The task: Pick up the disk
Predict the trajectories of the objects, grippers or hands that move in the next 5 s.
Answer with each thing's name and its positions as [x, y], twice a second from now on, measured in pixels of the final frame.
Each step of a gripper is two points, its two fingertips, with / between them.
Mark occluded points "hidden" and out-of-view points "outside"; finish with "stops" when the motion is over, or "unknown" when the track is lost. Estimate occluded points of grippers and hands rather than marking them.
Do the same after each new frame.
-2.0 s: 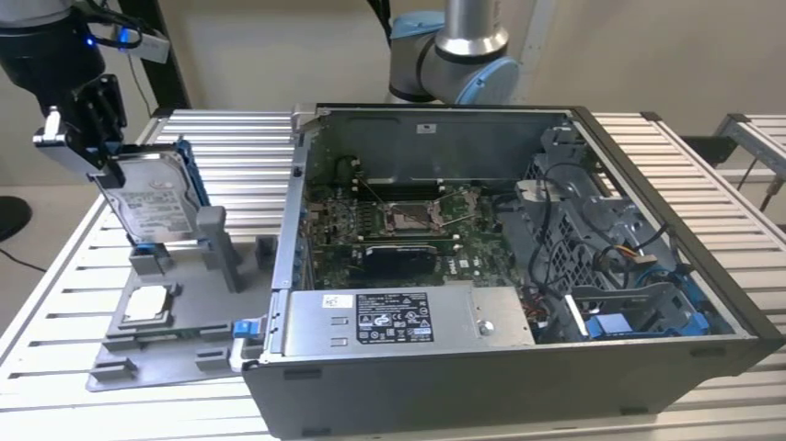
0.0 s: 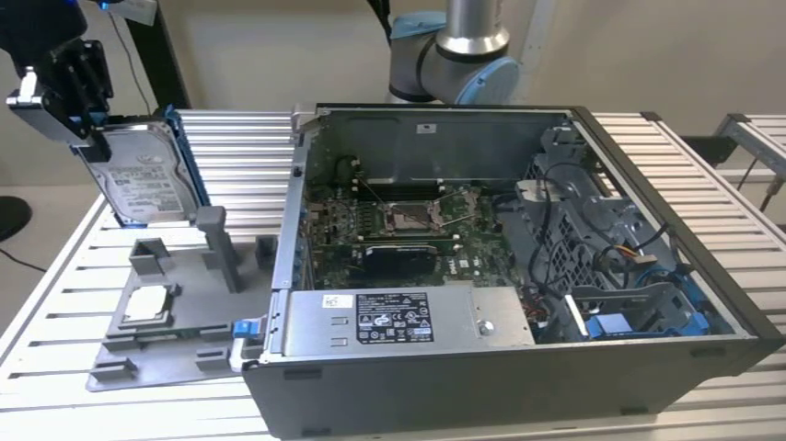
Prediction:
hard disk in blue caddy: [145, 172] [141, 164] [138, 155] [134, 147] [131, 141] [127, 132] [123, 123] [119, 112] [115, 102] [110, 91] [105, 82]
gripper: [107, 151]/[107, 151] [103, 143]/[103, 143] [99, 133]/[99, 133] [94, 125]/[94, 125] [91, 118]/[91, 118] [85, 107]/[85, 107] [79, 96]/[79, 96] [73, 84]/[73, 84] [66, 72]/[66, 72] [59, 59]/[59, 59] [52, 47]/[52, 47]

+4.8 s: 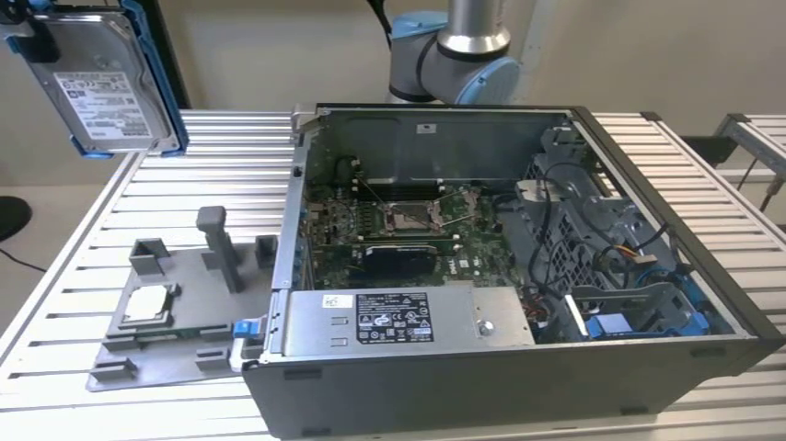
hard disk in blue caddy: [107, 85] [103, 78] [102, 73] [106, 73] [110, 72] [114, 72] [118, 72] [123, 72] [128, 72] [134, 72] [139, 72]
gripper: [55, 52]/[55, 52] [48, 39]/[48, 39] [47, 38]/[47, 38] [58, 38]/[58, 38] [62, 38]/[62, 38] [62, 38]/[62, 38] [68, 38]/[68, 38] [77, 38]/[77, 38] [83, 38]/[83, 38] [88, 38]/[88, 38] [95, 38]/[95, 38]

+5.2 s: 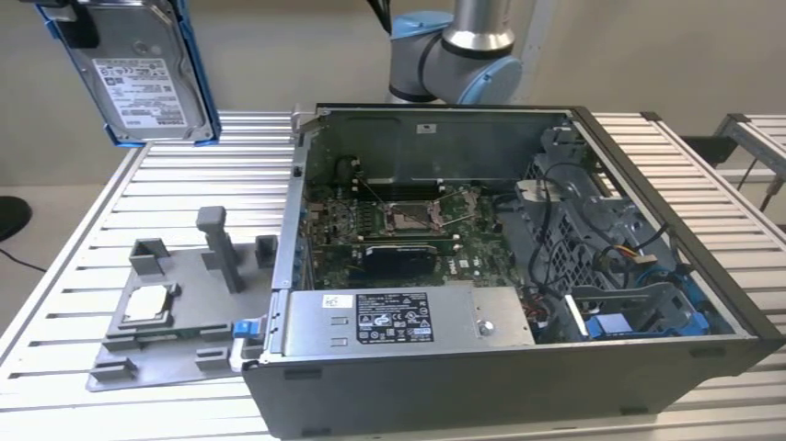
hard disk in blue caddy: [141, 72] [145, 72] [149, 72] [154, 72] [160, 72] [164, 72] [168, 72] [173, 72] [179, 72] [187, 72] [195, 72]
gripper: [98, 38]/[98, 38] [104, 38]/[104, 38] [109, 38]/[109, 38] [114, 38]/[114, 38] [120, 38]/[120, 38] [125, 38]/[125, 38] [130, 39]/[130, 39] [136, 39]/[136, 39] [143, 39]/[143, 39] [152, 39]/[152, 39] [160, 39]/[160, 39]

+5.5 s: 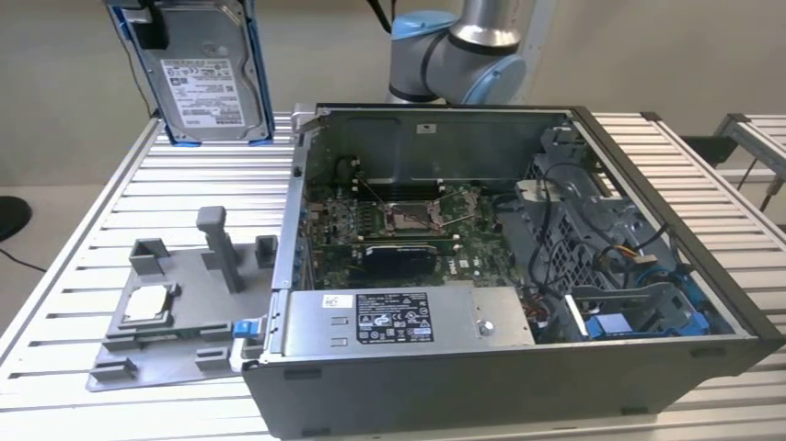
hard disk in blue caddy: [203, 72] [220, 73] [237, 73] [253, 73] [270, 73] [289, 74] [307, 74] [325, 75] [341, 75] [360, 75] [376, 76]
gripper: [169, 39]/[169, 39] [184, 39]/[184, 39] [202, 39]/[202, 39] [224, 40]/[224, 40] [244, 40]/[244, 40] [265, 40]/[265, 40] [285, 41]/[285, 41] [305, 41]/[305, 41] [324, 42]/[324, 42] [343, 42]/[343, 42] [358, 43]/[358, 43]

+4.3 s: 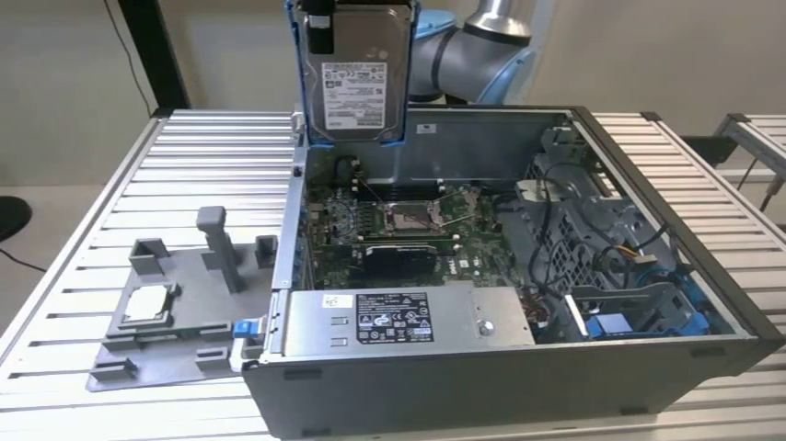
hard disk in blue caddy: [354, 75] [369, 76] [384, 77] [397, 78] [407, 82] [416, 86] [422, 88] [428, 91] [428, 91] stops
gripper: [336, 42]/[336, 42] [352, 42]/[352, 42] [367, 43]/[367, 43] [382, 46]/[382, 46] [392, 49]/[392, 49] [400, 54]/[400, 54] [408, 58]/[408, 58] [412, 59]/[412, 59] [412, 59]/[412, 59] stops

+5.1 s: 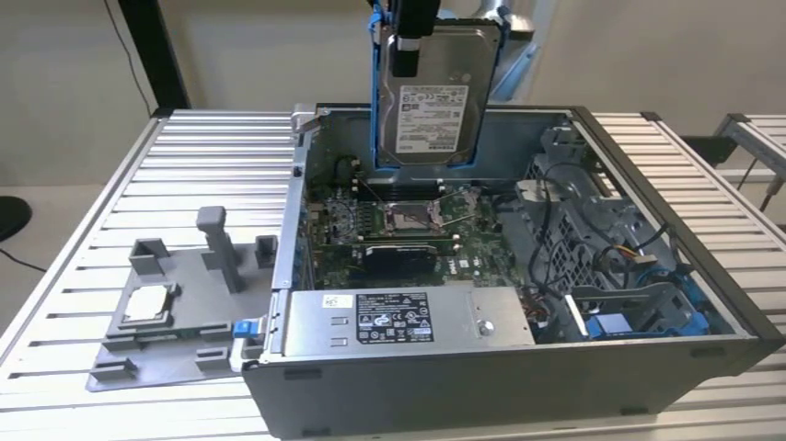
hard disk in blue caddy: [434, 97] [443, 104] [454, 110] [468, 116] [482, 122] [496, 127] [511, 132] [523, 135] stops
gripper: [417, 64]/[417, 64] [426, 70]/[426, 70] [440, 78]/[440, 78] [454, 83]/[454, 83] [470, 88]/[470, 88] [486, 94]/[486, 94] [501, 98]/[501, 98] [515, 102]/[515, 102] stops

